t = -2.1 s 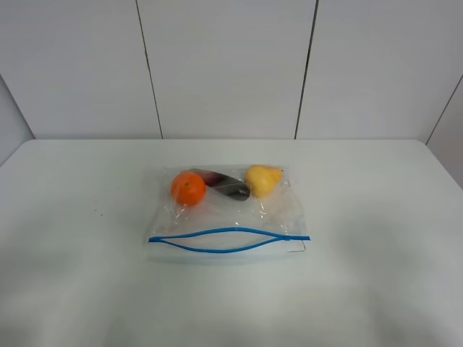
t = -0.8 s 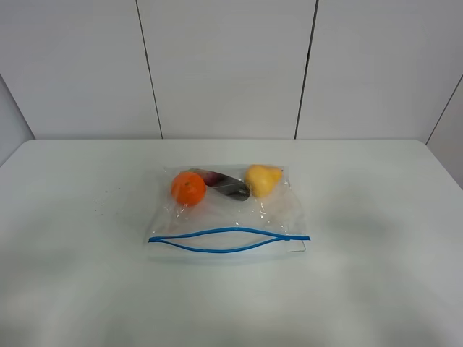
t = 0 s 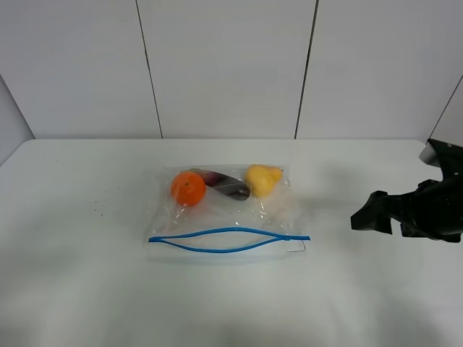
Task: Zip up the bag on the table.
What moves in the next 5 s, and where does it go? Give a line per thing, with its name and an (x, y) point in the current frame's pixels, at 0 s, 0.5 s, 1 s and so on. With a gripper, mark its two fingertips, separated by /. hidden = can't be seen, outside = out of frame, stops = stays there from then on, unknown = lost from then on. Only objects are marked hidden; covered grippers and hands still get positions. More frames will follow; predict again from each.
right gripper: (352, 223)/(402, 233) (329, 198)/(344, 220) (313, 202)/(323, 223) (280, 211)/(291, 228) (274, 210)/(285, 228) (278, 216)/(284, 227) (279, 219)/(283, 225) (280, 220)/(284, 225) (282, 220)/(284, 225) (283, 220)/(285, 226) (285, 209)/(288, 214)

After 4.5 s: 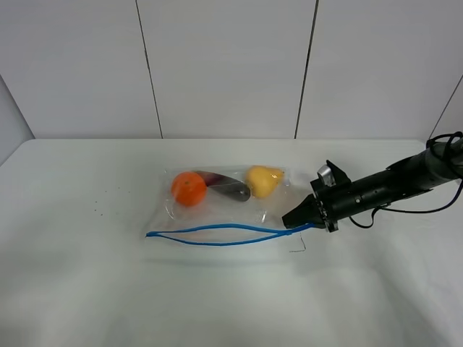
clear zip bag of produce with blue zipper: (229, 204) (231, 200) (233, 195) stops
left gripper: outside outside outside outside outside (239, 120)/(258, 221) (278, 163)/(290, 246) (295, 175)/(299, 247) (295, 178)/(302, 242) (295, 180)/(302, 237) (298, 189)/(302, 228)
right gripper: (283, 220)/(285, 226) (285, 209)/(288, 214) (288, 197)/(291, 202) stops

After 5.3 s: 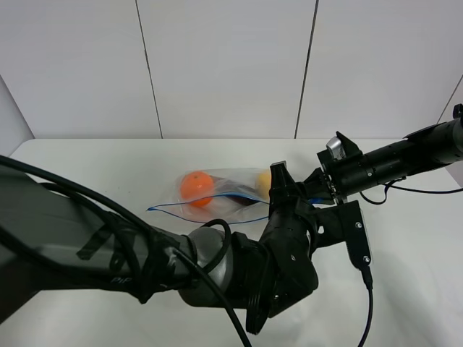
left gripper: (300, 195)/(302, 221) (298, 205)/(299, 213) (296, 210)/(296, 212) (294, 207)/(294, 210) (288, 207)/(288, 209) (282, 206)/(282, 208) (270, 205)/(270, 207) (252, 203)/(252, 205) (233, 202)/(233, 204) (211, 201)/(211, 203) (196, 203)/(196, 206)

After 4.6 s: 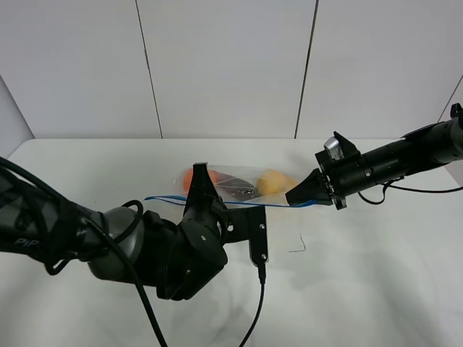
left gripper: (206, 201)/(206, 203) (194, 204)/(194, 206) (181, 207)/(181, 209) (171, 208)/(171, 210) (163, 208)/(163, 210) (154, 208)/(154, 210) (148, 199)/(152, 217) (141, 184)/(151, 227) (134, 173)/(150, 231) (131, 173)/(147, 220) (127, 173)/(145, 209)

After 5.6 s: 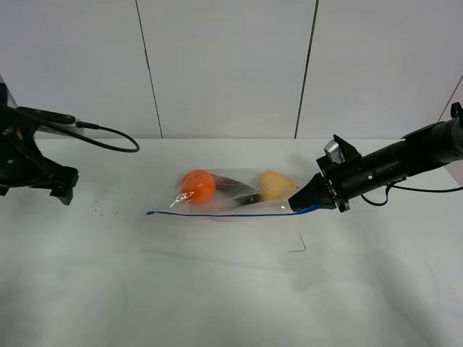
left gripper: (74, 174)/(68, 205) (51, 179)/(48, 214) (17, 194)/(22, 229) outside outside outside outside outside outside outside outside

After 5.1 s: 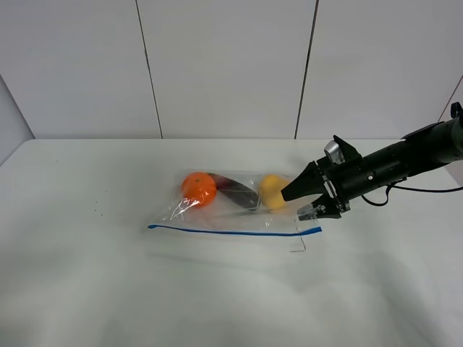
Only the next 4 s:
right gripper: (282, 196)/(298, 215) (281, 195)/(300, 218) (323, 203)/(359, 210) (364, 206)/(413, 204) (399, 216)/(448, 211) (433, 247)/(457, 246) (456, 268)/(462, 269) outside outside

